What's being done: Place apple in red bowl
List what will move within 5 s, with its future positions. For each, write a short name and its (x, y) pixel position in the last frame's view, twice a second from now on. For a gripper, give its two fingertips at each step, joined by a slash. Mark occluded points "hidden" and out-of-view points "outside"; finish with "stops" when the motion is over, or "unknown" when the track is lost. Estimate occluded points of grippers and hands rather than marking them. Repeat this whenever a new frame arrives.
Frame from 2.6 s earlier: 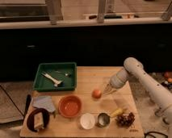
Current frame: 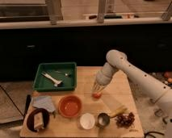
red apple: (97, 94) (97, 94) (97, 94) (97, 94) (97, 94) (96, 94) (94, 95) (91, 95) (88, 96) (85, 97) (83, 97)
robot's right gripper: (100, 100)/(88, 87) (101, 98)/(89, 84) (100, 100)/(89, 86) (100, 101)/(89, 89) (99, 100)/(93, 94) (98, 95)/(97, 94) (99, 94)/(99, 93) (97, 93)/(96, 92) (93, 95)/(92, 94) (88, 97)/(87, 96) (82, 100)/(81, 99)

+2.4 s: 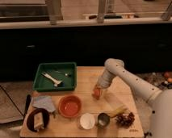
red apple: (97, 94) (94, 94) (91, 95) (89, 96) (86, 96) (83, 97) (80, 98) (78, 98) (75, 99) (72, 100) (69, 100)
robot's right gripper: (97, 96)/(97, 94) (99, 94)/(99, 93) (98, 93)/(97, 92) (93, 94)/(92, 93) (89, 96)/(88, 95) (83, 99)/(82, 98) (78, 101)/(77, 100) (74, 102)/(73, 101) (72, 103)/(70, 102) (71, 104)/(68, 103) (73, 107)/(64, 103)

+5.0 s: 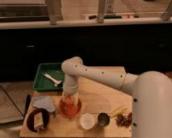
robot's right gripper: (73, 107)/(64, 103) (71, 108)/(61, 104) (72, 108)/(59, 103) (70, 107)/(63, 104) (69, 106)/(64, 104) (68, 106)/(64, 105) stops

